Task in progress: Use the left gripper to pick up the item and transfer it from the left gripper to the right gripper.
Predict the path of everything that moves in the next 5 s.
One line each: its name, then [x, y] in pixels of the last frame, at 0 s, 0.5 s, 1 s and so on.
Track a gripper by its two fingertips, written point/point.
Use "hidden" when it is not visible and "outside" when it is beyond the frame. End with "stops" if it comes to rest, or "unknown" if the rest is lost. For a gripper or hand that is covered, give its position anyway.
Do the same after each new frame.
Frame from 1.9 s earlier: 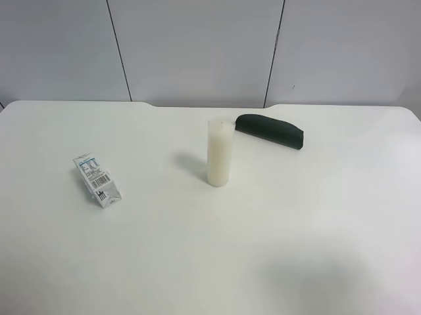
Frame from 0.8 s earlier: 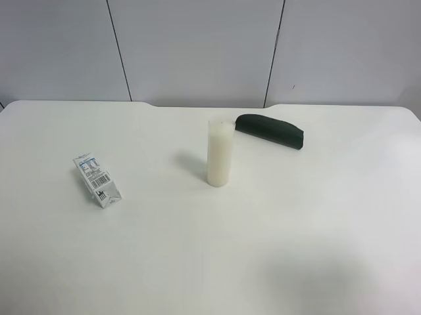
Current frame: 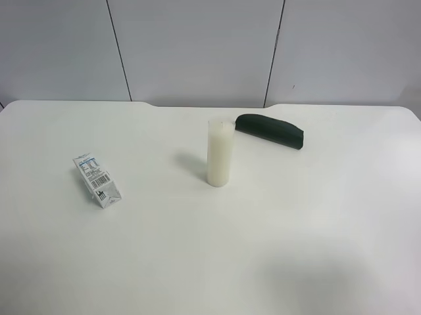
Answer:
white milk carton: [97, 180] [97, 180] [97, 180] [97, 180] [97, 180] [97, 180] [97, 180] [97, 180] [94, 183] [91, 173] [87, 160]
left gripper: outside outside [46, 164]/[109, 147] [63, 168]/[122, 150] [74, 174]/[128, 157] [72, 179]/[123, 163] [73, 184]/[123, 169] [76, 182]/[112, 171] [79, 177]/[105, 172] [75, 164]/[102, 161] [71, 148]/[99, 146]

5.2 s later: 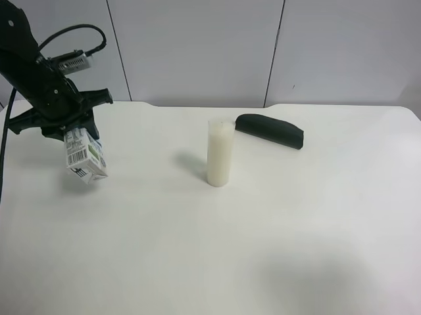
white milk carton: [85, 153] [115, 130] [145, 107] [174, 90] [193, 101] [209, 86] [218, 60] [222, 43] [240, 54] [259, 71] [263, 80]
left gripper: [68, 141]/[98, 138] [109, 114]/[133, 107] [150, 86]/[168, 76] [187, 66]/[200, 52] [209, 74]/[224, 61] [226, 56]/[242, 39] [235, 28]/[253, 8] [239, 11]/[256, 1] [256, 19]/[275, 6] [274, 34]/[294, 14] [277, 41]/[298, 22]
right gripper: outside outside outside outside [318, 193]/[335, 167] [298, 153]/[313, 149] [271, 76]/[277, 112] [255, 50]/[255, 100] [251, 50]/[251, 100] [252, 53]/[251, 100] [251, 62]/[251, 98]

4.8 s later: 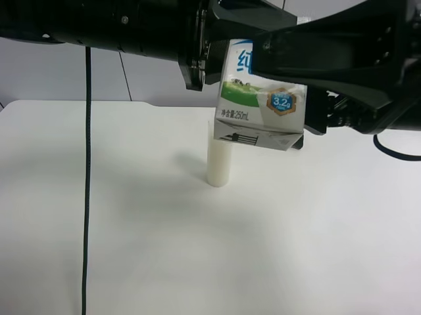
white milk carton: [262, 81] [263, 78] [262, 81] [261, 87] [261, 88] [261, 96] [261, 103] [261, 107] [262, 107] [261, 107] [284, 104]
left gripper: [276, 43]/[297, 24] [278, 39]/[299, 20] [267, 45]/[300, 8] [230, 42]/[263, 0] [141, 0]/[164, 0] outside outside outside outside outside outside
right gripper: [253, 55]/[251, 100] [249, 72]/[251, 93] [249, 82]/[251, 92] [249, 89]/[251, 98] [249, 91]/[251, 100] [249, 100]/[252, 108] [249, 107]/[252, 114] [249, 110]/[252, 117] [249, 110]/[253, 117] [249, 111]/[252, 118] [272, 108]/[278, 114]

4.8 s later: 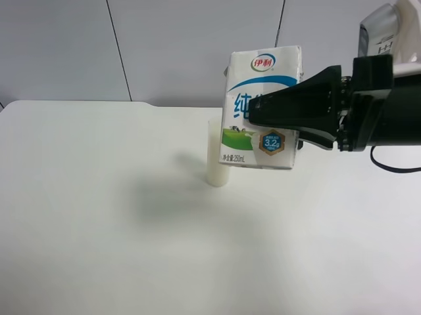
white milk carton: [261, 108] [309, 100] [357, 93] [405, 85] [366, 118] [324, 153] [298, 175] stops
right gripper: [249, 111]/[252, 118] [298, 105]/[305, 110] [347, 98]/[359, 102] [397, 92]/[412, 94] [358, 122]/[382, 119] [315, 153]/[348, 146] [300, 152]/[345, 143] [328, 103]/[388, 94] outside outside outside

